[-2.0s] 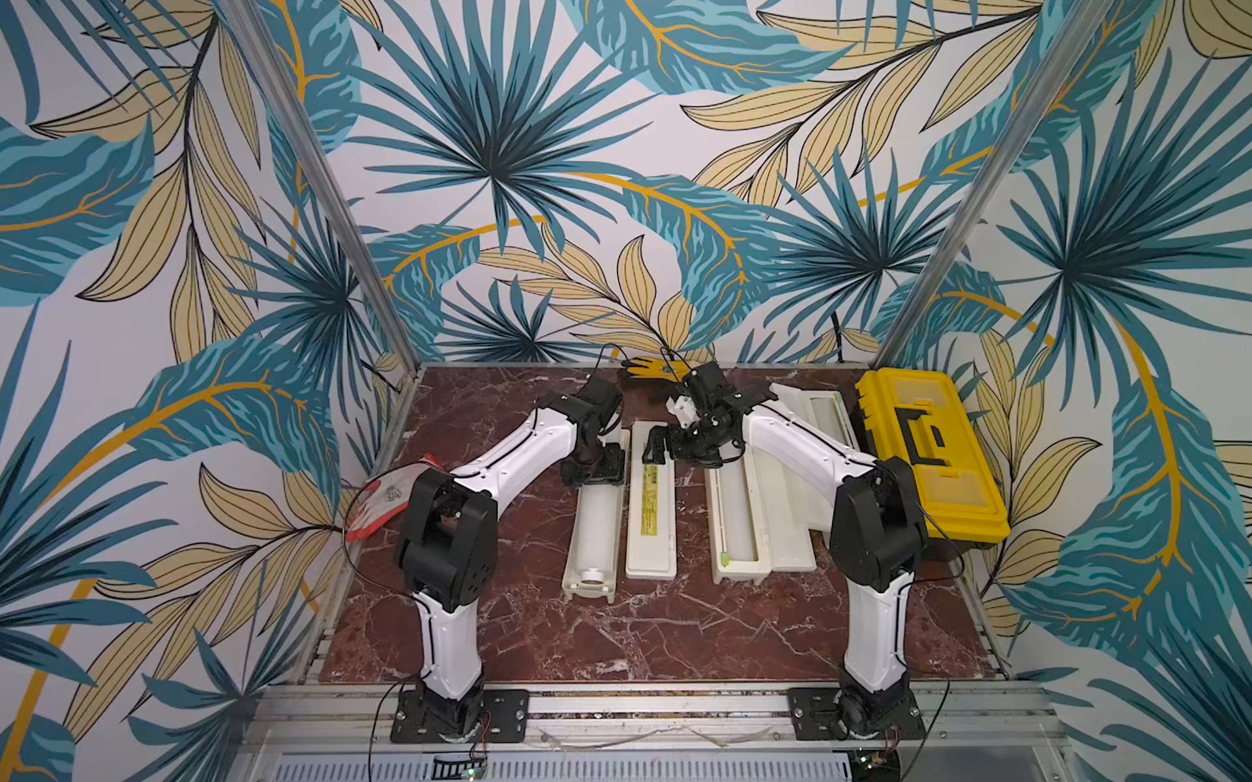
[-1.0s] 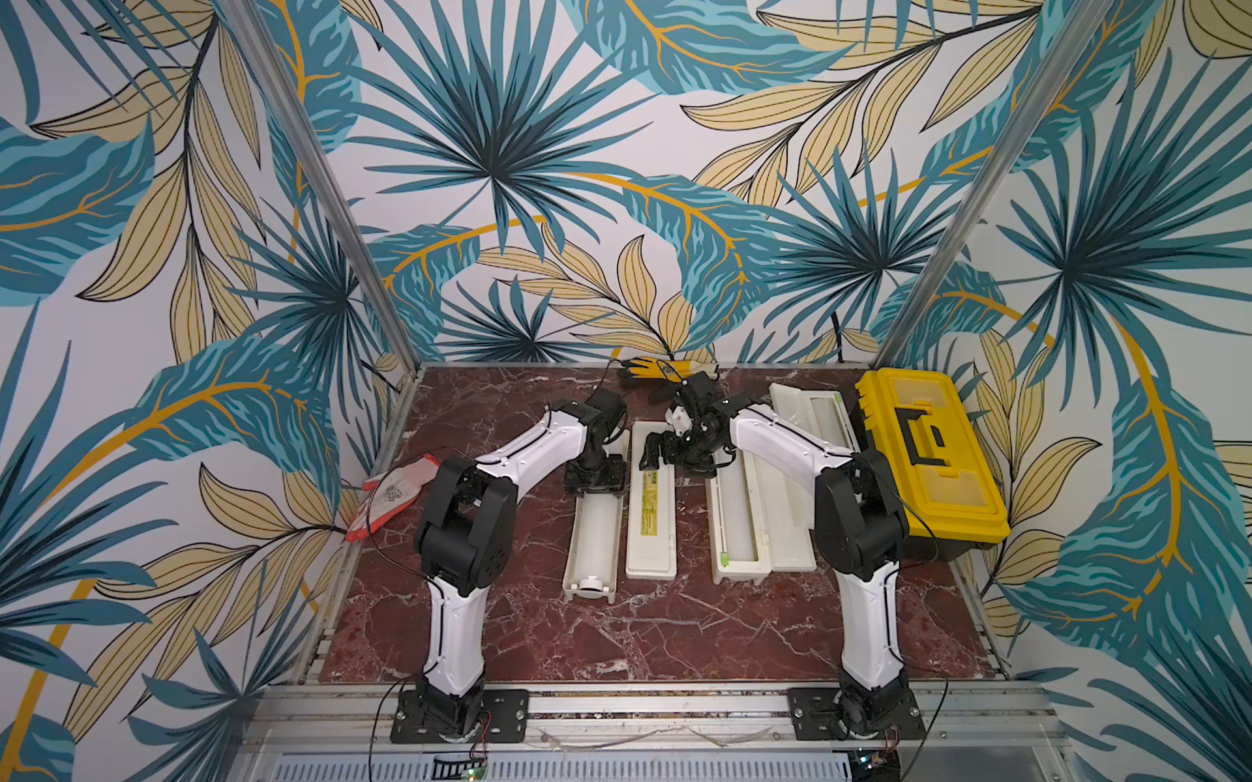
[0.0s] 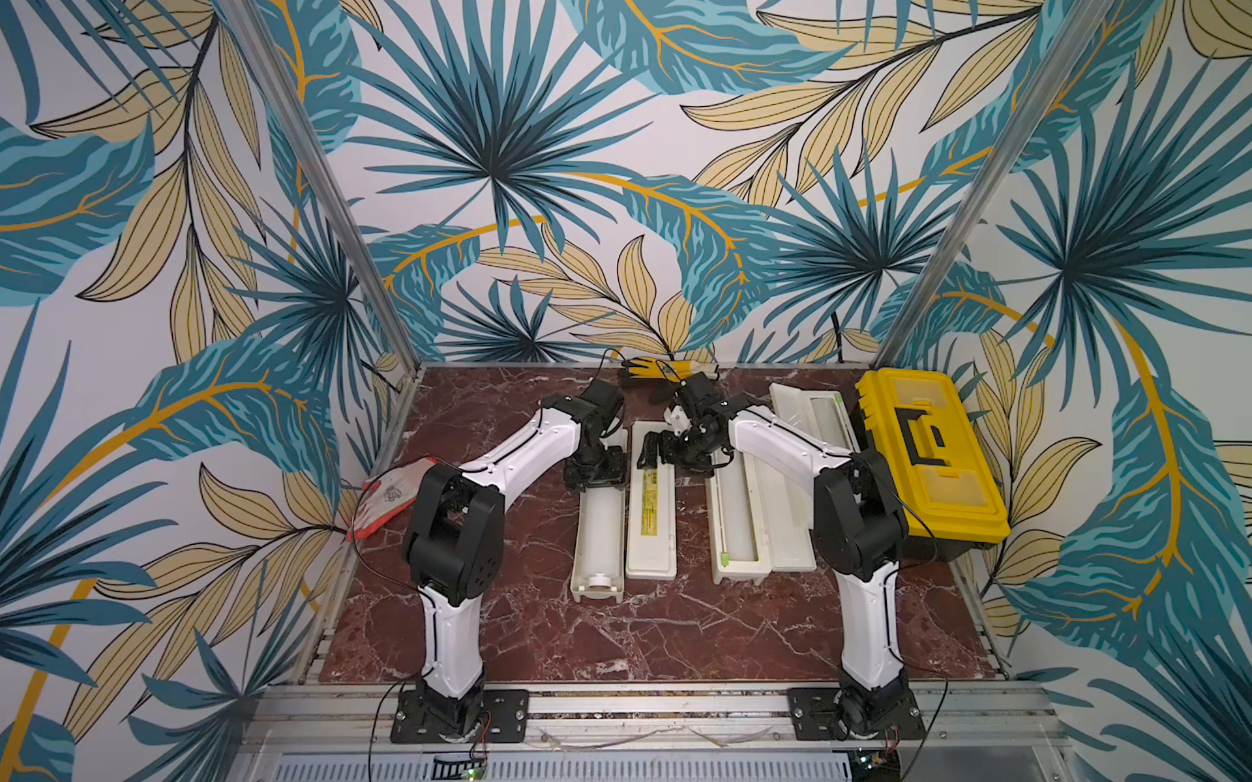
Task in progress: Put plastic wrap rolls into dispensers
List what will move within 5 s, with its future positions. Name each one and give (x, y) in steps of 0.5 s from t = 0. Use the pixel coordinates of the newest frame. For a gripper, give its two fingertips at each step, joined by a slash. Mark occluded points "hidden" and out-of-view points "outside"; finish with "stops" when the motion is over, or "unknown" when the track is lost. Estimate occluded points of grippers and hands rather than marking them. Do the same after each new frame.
plastic wrap roll: (601, 512) (601, 513) (600, 514) (599, 514) (599, 514) (599, 514) (599, 514) (617, 512) (630, 509) stops
white dispenser base: (599, 518) (599, 518) (599, 518) (599, 518) (599, 518) (599, 518) (599, 518) (618, 517) (632, 515) stops
left gripper: (577, 491)/(620, 487) (577, 493)/(620, 489) (576, 496)/(621, 492) (575, 498)/(622, 494) (557, 476)/(610, 469) (515, 487)/(570, 474) (516, 536)/(564, 515) (537, 528)/(583, 508) (550, 504)/(592, 485) (537, 496)/(582, 476) (523, 499)/(572, 478)
right gripper: (640, 465)/(685, 473) (639, 465)/(685, 473) (638, 467)/(684, 474) (639, 469)/(683, 475) (634, 465)/(681, 471) (634, 466)/(682, 469) (637, 465)/(687, 466) (641, 446)/(693, 446) (635, 448)/(689, 446) (626, 457)/(681, 451) (619, 463)/(675, 455)

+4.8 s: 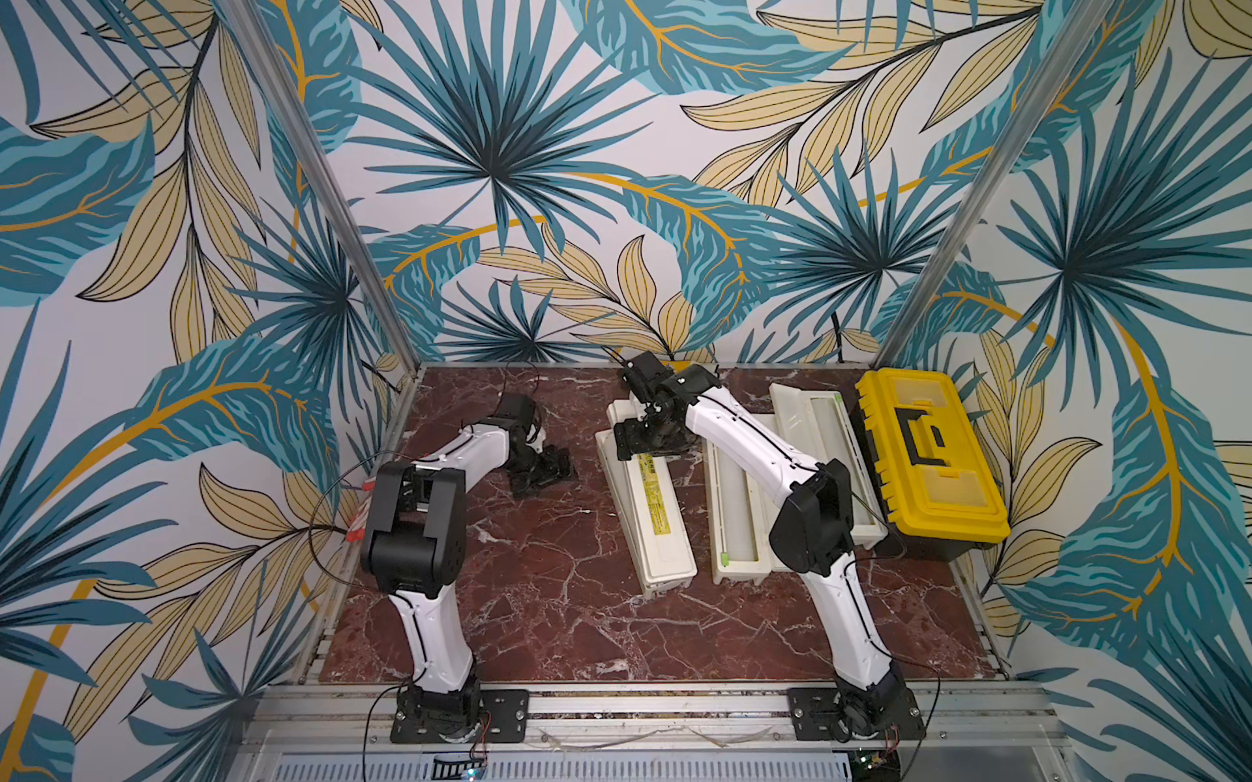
left gripper: (524, 497)/(573, 477) (521, 502)/(571, 480) (518, 506)/(569, 481) (519, 508)/(570, 481) (524, 508)/(577, 484) (526, 508)/(579, 485) (526, 510)/(579, 486) (526, 510)/(579, 488) (526, 510)/(579, 489) (533, 510)/(586, 484) (550, 504)/(600, 476)

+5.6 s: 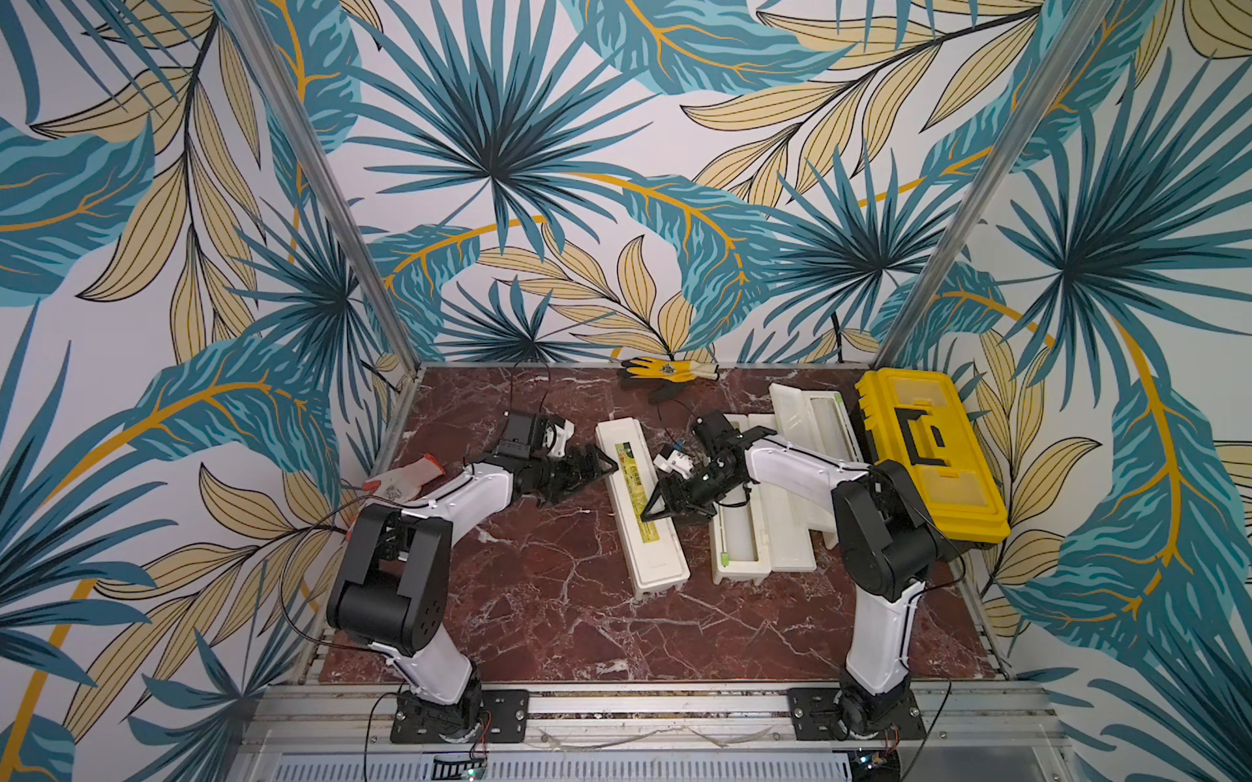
left gripper: (571, 497)/(618, 467) (577, 500)/(622, 473) (579, 537)/(626, 515) (587, 564)/(634, 549) (589, 561)/(636, 545) (569, 499)/(614, 479) (563, 469)/(608, 448) (565, 463)/(608, 442) (569, 457)/(612, 446) (573, 452)/(618, 441) (566, 455)/(615, 435)
right gripper: (642, 518)/(687, 508) (634, 506)/(681, 508) (627, 502)/(674, 508) (624, 501)/(671, 509) (622, 502)/(671, 510) (620, 438)/(667, 452) (608, 448)/(655, 459) (612, 448)/(657, 459) (614, 452)/(657, 465) (619, 438)/(661, 453) (640, 417)/(682, 433)

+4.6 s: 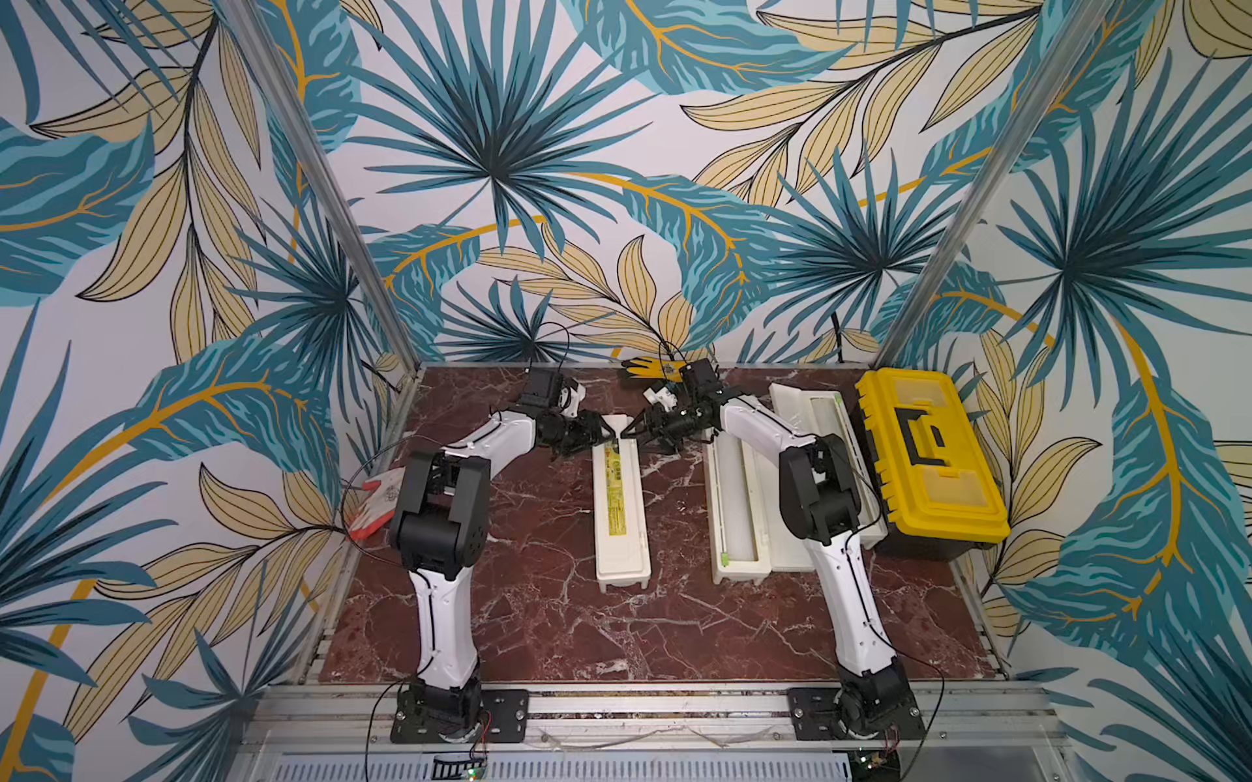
white dispenser lid with yellow label: (618, 497) (618, 497) (618, 497) (618, 497) (618, 496) (618, 493) (618, 491) (628, 491) (645, 491) (659, 491) (659, 491)
left gripper: (573, 452)/(618, 440) (565, 456)/(614, 434) (523, 460)/(574, 430) (522, 477)/(573, 448) (522, 491)/(573, 464) (533, 495)/(585, 468) (540, 497)/(593, 471) (526, 488)/(580, 465) (500, 472)/(555, 455) (474, 465)/(531, 452) (446, 504)/(507, 497)
right gripper: (620, 436)/(661, 452) (644, 414)/(685, 430) (611, 456)/(661, 457) (601, 470)/(653, 470) (593, 482)/(646, 481) (594, 478)/(647, 479) (596, 476)/(649, 479) (635, 470)/(691, 474) (699, 461)/(755, 466) (759, 458)/(814, 465) (790, 493)/(845, 504)

